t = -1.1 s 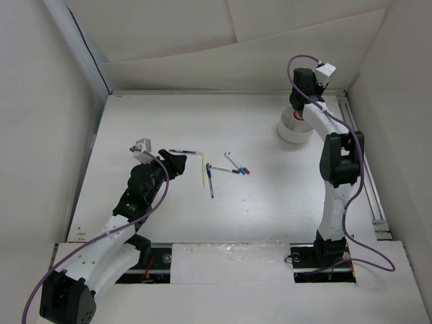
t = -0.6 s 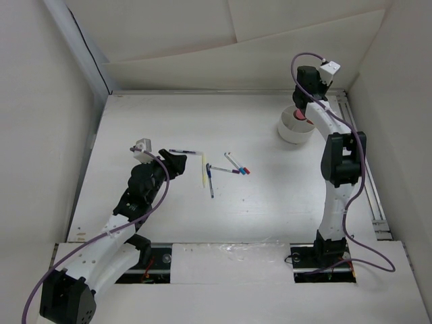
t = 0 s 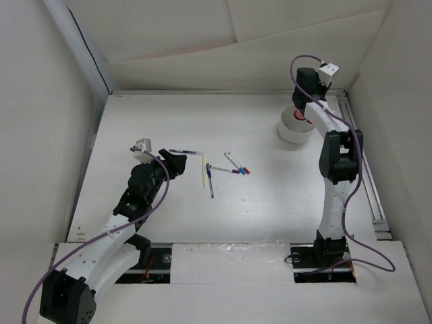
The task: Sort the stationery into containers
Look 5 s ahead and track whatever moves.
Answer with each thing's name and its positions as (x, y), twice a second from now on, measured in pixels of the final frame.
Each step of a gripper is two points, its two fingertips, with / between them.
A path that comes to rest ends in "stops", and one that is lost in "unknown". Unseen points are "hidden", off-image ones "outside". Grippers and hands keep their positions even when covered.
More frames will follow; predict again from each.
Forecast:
pink mini highlighter: (310, 122) (309, 123) (309, 125) (308, 126) (307, 128) (307, 129) (306, 130) (306, 130) (306, 129) (304, 129) (298, 127)
right gripper: (298, 110)/(306, 113) (302, 111)/(311, 116) (307, 111)/(315, 118) (311, 112)/(319, 120) (315, 113)/(323, 122) (320, 113)/(327, 124) (319, 114)/(325, 125) (318, 115)/(322, 123) (319, 114)/(323, 121) (319, 111)/(322, 117) (310, 113)/(314, 120)

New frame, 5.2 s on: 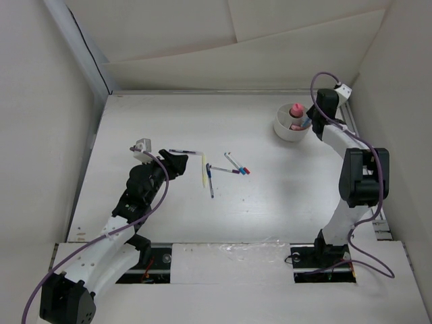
light blue mini highlighter: (306, 123) (305, 123) (304, 124) (302, 124) (301, 124) (299, 124) (298, 125) (296, 125) (295, 125) stops
pink mini highlighter: (296, 127) (295, 126) (294, 125) (292, 125) (291, 124) (290, 123) (288, 123) (287, 122) (286, 121) stops
right gripper: (307, 113)/(311, 121) (305, 114)/(310, 121) (304, 114)/(308, 122) (302, 115)/(306, 122) (300, 115)/(304, 122) (298, 115)/(303, 123) (297, 116)/(301, 123) (295, 116)/(299, 124) (293, 116)/(298, 124) (291, 117)/(296, 124) (290, 117)/(294, 125)

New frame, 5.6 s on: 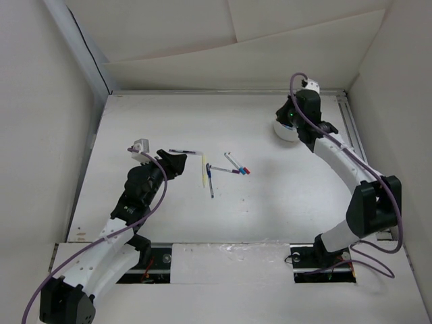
dark purple clear pen: (186, 152) (186, 152) (186, 152) (186, 152) (185, 153) (189, 157) (198, 157) (198, 157) (197, 161) (278, 90) (316, 92)
yellow pen: (203, 170) (203, 170) (203, 170) (203, 170) (203, 170) (203, 170) (211, 169) (215, 170) stops
left gripper: (186, 155)/(161, 150) (168, 153)/(140, 157) (159, 154)/(130, 162) (158, 155)/(128, 163) (157, 155)/(127, 164) (157, 155)/(127, 165) (157, 155)/(128, 165) (159, 156)/(129, 165) (159, 156)/(129, 165) (160, 156)/(130, 165) (164, 155)/(134, 162)
right gripper: (277, 113)/(281, 123) (210, 130)/(216, 135) (178, 143)/(188, 144) (172, 154)/(186, 151) (177, 155)/(183, 155) (185, 156)/(189, 156) (194, 157)/(200, 156) (195, 154)/(200, 153) (193, 154)/(197, 154) (280, 84)/(284, 86) (314, 90)/(317, 94)

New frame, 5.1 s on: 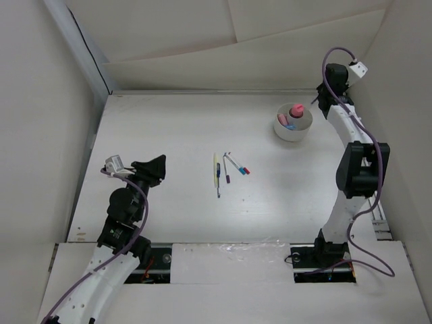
dark purple clear pen: (320, 96) hidden hidden (294, 105) hidden (293, 104) (293, 104) (293, 104) (293, 104) hidden (293, 104)
yellow pen: (215, 170) (215, 170) (215, 170) (215, 170) (215, 170) (215, 170) (215, 170) (215, 170) (216, 172) (250, 117) (310, 104)
right gripper: (318, 95)/(321, 99) (305, 101)/(309, 104) (294, 107)/(298, 109) (297, 100)/(304, 106) (258, 112)/(262, 116) (229, 138)/(235, 141) (215, 155)/(222, 155) (210, 159)/(217, 159) (211, 158)/(216, 158) (252, 101)/(255, 104) (314, 99)/(316, 102)

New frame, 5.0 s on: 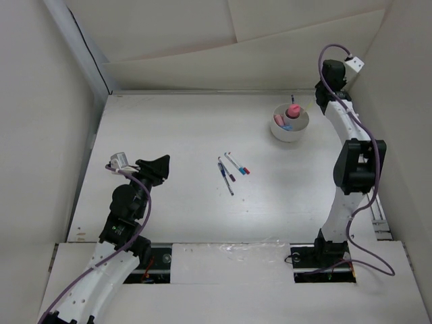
light blue mini highlighter: (286, 128) (286, 128) (287, 128) (292, 127) (296, 127) (300, 126) (301, 125) (302, 123) (303, 122) (305, 120) (306, 119)
pink mini highlighter: (279, 120) (279, 120) (278, 121) (282, 123) (286, 125) (290, 127) (292, 127) (294, 126) (296, 126) (298, 126) (300, 126)
dark purple clear pen: (293, 104) (293, 104) (288, 103) (284, 106) (279, 108) (277, 110) (277, 112) (277, 114) (278, 116) (278, 119) (278, 120)
yellow pen: (313, 104) (311, 107) (302, 113) hidden hidden hidden hidden hidden hidden hidden (283, 108)
right gripper: (316, 99)/(319, 102) (311, 101)/(315, 104) (300, 107)/(304, 109) (294, 105)/(298, 107) (288, 104)/(293, 106) (280, 108)/(285, 110) (267, 122)/(272, 124) (254, 136)/(260, 137) (241, 150)/(248, 150) (228, 165)/(235, 163) (219, 174)/(226, 172)

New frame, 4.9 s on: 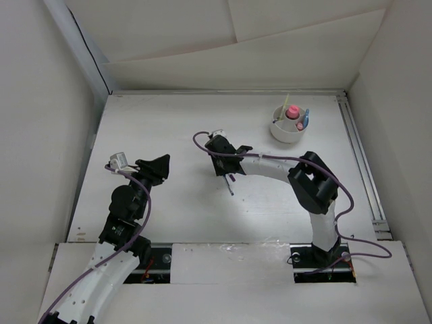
blue ballpoint pen: (225, 179) (229, 172) (232, 165) (235, 157) (239, 150) (242, 143) (245, 136) (249, 129) (252, 121) (255, 114) (259, 107)
right gripper: (218, 176)/(225, 173) (222, 168)/(229, 166) (226, 160)/(233, 159) (230, 152)/(236, 151) (234, 144)/(240, 144) (238, 136)/(244, 136) (242, 128)/(247, 129) (246, 121)/(251, 121) (250, 113)/(254, 114) (254, 105)/(258, 107) (258, 97)/(262, 99)

